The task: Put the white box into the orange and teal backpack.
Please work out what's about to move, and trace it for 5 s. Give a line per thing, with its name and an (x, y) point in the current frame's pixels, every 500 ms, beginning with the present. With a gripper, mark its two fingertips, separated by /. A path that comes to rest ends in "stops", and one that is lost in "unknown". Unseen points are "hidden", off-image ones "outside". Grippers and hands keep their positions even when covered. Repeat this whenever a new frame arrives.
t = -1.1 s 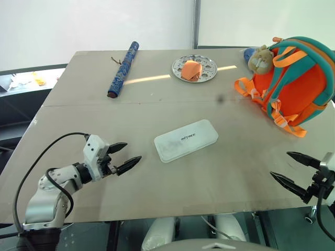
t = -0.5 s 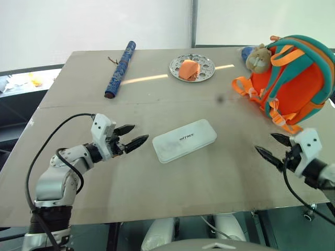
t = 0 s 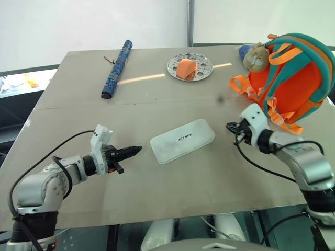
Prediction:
white flat box: (184, 141) (184, 141) (177, 144) (179, 144) (178, 136) (176, 129) (151, 92) (131, 67) (125, 77) (138, 92) (177, 100)
orange and teal backpack: (292, 79) (292, 79) (292, 79) (292, 79) (290, 78) (287, 75) (248, 82) (211, 93) (213, 90) (217, 92) (222, 95)
beige plush keychain: (259, 58) (259, 58) (259, 58) (259, 58) (256, 55) (253, 53) (212, 78) (185, 109) (195, 106) (196, 110) (194, 120)
left gripper: (142, 147)/(139, 147) (153, 155)/(150, 156) (169, 149)/(165, 152) (174, 147)/(171, 150) (174, 140)/(172, 142) (173, 133)/(171, 135) (151, 98)/(149, 102) (130, 77)/(129, 80) (124, 89)/(122, 90) (136, 104)/(132, 100) (169, 111)/(166, 104)
right gripper: (225, 125)/(228, 123) (215, 124)/(217, 122) (206, 131)/(208, 130) (210, 135)/(213, 130) (237, 107)/(245, 96) (256, 78)/(261, 67) (223, 76)/(227, 74) (206, 94)/(209, 92) (211, 88)/(214, 86) (212, 92)/(215, 90) (211, 98)/(214, 96)

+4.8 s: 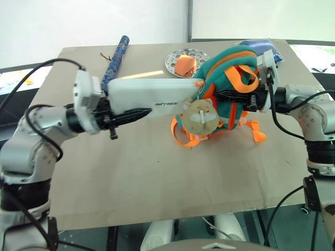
white flat box: (159, 98) (203, 102) hidden hidden hidden hidden hidden hidden hidden hidden hidden
orange and teal backpack: (221, 93) (222, 98) (226, 104) (218, 96) (214, 93) (212, 90) (211, 89) (224, 79) (230, 82) (235, 86) (237, 88)
beige plush keychain: (200, 117) (185, 124) (192, 121) (192, 104) (182, 102) (170, 104) (164, 118) (168, 105) (176, 117) (190, 108) (188, 111)
left gripper: (152, 110)/(148, 102) (195, 114)/(192, 106) (217, 110)/(214, 102) (178, 105)/(173, 99) (167, 108)/(163, 104) (163, 115)/(160, 112) (160, 129)/(158, 127) (161, 111)/(159, 109) (169, 123)/(166, 121) (183, 114)/(177, 111) (187, 112)/(176, 107)
right gripper: (213, 95)/(216, 93) (207, 104)/(210, 102) (207, 108)/(210, 106) (209, 95)/(212, 93) (214, 89)/(217, 86) (219, 84)/(222, 81) (225, 81)/(227, 78) (244, 64)/(247, 61) (249, 65)/(251, 63) (236, 86)/(240, 84) (231, 100)/(249, 89)

